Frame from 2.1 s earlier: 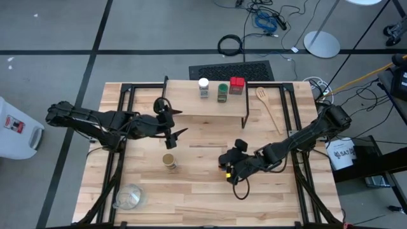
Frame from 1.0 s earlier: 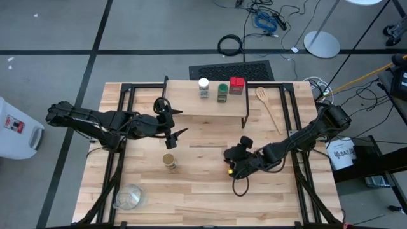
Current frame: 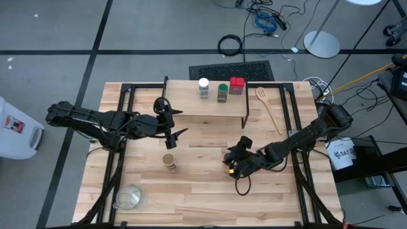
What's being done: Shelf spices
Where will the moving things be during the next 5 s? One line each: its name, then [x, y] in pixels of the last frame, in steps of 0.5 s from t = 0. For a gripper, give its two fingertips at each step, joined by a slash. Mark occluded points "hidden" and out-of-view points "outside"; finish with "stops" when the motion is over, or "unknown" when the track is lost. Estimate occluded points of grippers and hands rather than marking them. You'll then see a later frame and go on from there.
robot's left gripper: [183, 112]/[188, 128] [184, 103]/[191, 119] [188, 75]/[195, 91] [183, 65]/[192, 79] [191, 67]/[198, 81] [192, 69]/[197, 83] [193, 70]/[197, 86] [199, 75]/[202, 90] [203, 78]/[205, 93] [206, 82]/[207, 95] [207, 84]/[207, 93]
robot's right gripper: [223, 161]/[228, 149] [225, 159]/[228, 147] [230, 167]/[232, 156] stops

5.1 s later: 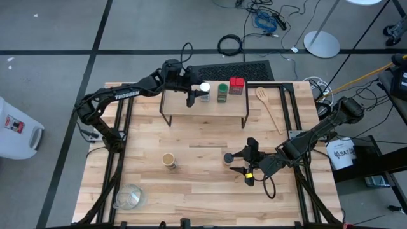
white-capped spice jar: [205, 92] [205, 94] [201, 107] [197, 135] [194, 152] [192, 153] [190, 154] stops
robot's left gripper: [207, 85]/[207, 92] [207, 86]/[207, 94] [205, 102]/[204, 110] [201, 136]/[200, 145] [199, 150]/[199, 160] [194, 149]/[196, 158] [192, 149]/[193, 158] [192, 148]/[194, 156] [193, 150]/[195, 159] stops

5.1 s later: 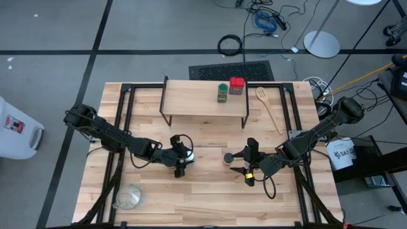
robot's left gripper: [192, 151]/[194, 162] [192, 154]/[193, 163] [189, 154]/[189, 163] [187, 153]/[188, 164] [188, 152]/[189, 164] [198, 134]/[200, 147] [205, 98]/[209, 111] [207, 79]/[211, 94] [212, 80]/[216, 94] [216, 83]/[220, 99] [217, 78]/[221, 95]

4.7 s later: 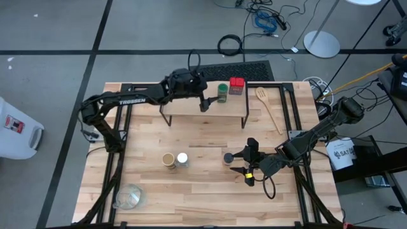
green-capped spice jar: [223, 93] [223, 93] [223, 93] [223, 96] [224, 98] [225, 102] [223, 112] [224, 133] [223, 139] [223, 142] [223, 144]
robot's left gripper: [217, 80]/[221, 97] [217, 77]/[221, 93] [221, 81]/[224, 97] [223, 85]/[226, 98] [226, 91]/[228, 100] [228, 95]/[229, 104] [226, 103]/[226, 113] [228, 125]/[228, 136] [226, 130]/[228, 141] [226, 134]/[228, 145] [226, 136]/[228, 147]
robot's right gripper: [231, 168]/[232, 157] [230, 168]/[232, 157] [229, 169]/[231, 158] [230, 169]/[231, 158] [230, 169]/[231, 158] [230, 169]/[231, 158] [228, 167]/[230, 156] [228, 165]/[230, 154] [233, 156]/[236, 143] [232, 157]/[237, 141] [231, 154]/[236, 139]

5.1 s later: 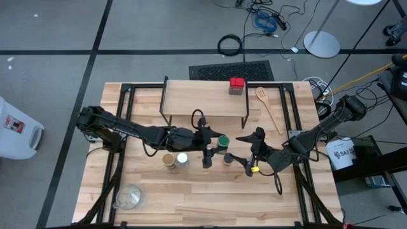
green-capped spice jar: [223, 144] [213, 151] [213, 155] [219, 160] [221, 162] [226, 159] [230, 156] [232, 155] [233, 154] [234, 153] [236, 156]
robot's left gripper: [225, 136]/[227, 147] [213, 142]/[216, 151] [214, 146]/[217, 155] [220, 153]/[223, 162] [222, 156]/[225, 165] [222, 159]/[224, 169] [231, 151]/[233, 162] [236, 144]/[238, 155] [236, 145]/[238, 156] [236, 145]/[238, 156] [237, 147]/[238, 165]
robot's right gripper: [231, 154]/[236, 139] [231, 158]/[235, 142] [232, 160]/[235, 144] [232, 161]/[235, 144] [232, 161]/[236, 144] [233, 163]/[235, 147] [239, 172]/[238, 153] [242, 162]/[245, 145] [236, 160]/[241, 143] [232, 158]/[234, 148] [234, 160]/[235, 151]

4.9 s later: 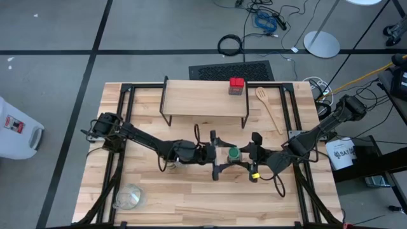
green-capped spice jar: [234, 155] [245, 160] [246, 160] [246, 160] [246, 160] [244, 162] [241, 165] [239, 163] stops
robot's left gripper: [237, 147]/[238, 163] [225, 142]/[228, 159] [231, 149]/[232, 166] [233, 149]/[234, 166] [234, 153]/[235, 167] [230, 152]/[231, 161] [219, 151]/[220, 161] [220, 151]/[221, 160] [224, 153]/[225, 162] [223, 154]/[224, 163] [224, 156]/[225, 166]
robot's right gripper: [233, 160]/[234, 151] [244, 166]/[244, 157] [245, 167]/[246, 158] [245, 167]/[246, 158] [245, 167]/[246, 158] [243, 169]/[244, 159] [238, 170]/[240, 161] [235, 167]/[238, 158] stops

